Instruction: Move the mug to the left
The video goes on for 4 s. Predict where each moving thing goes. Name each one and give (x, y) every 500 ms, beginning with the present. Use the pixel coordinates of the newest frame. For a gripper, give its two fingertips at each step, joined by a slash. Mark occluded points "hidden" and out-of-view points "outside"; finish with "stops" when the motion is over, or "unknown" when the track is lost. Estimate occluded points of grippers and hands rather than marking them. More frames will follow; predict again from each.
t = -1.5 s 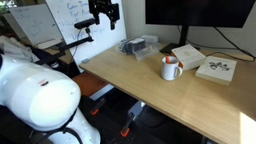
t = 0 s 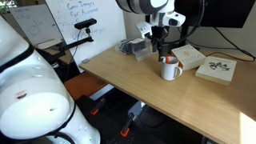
white mug with orange marker: (171, 68) (171, 68) (171, 68) (166, 65) (161, 61) (153, 61) (147, 62) stops
gripper: (161, 61)/(155, 52) (167, 68)/(166, 59) (164, 70)/(168, 65) (165, 69)/(166, 69) (156, 63)/(157, 63) (142, 60)/(143, 60) (142, 63)/(143, 62) (142, 63)/(144, 61) (142, 59)/(146, 52)

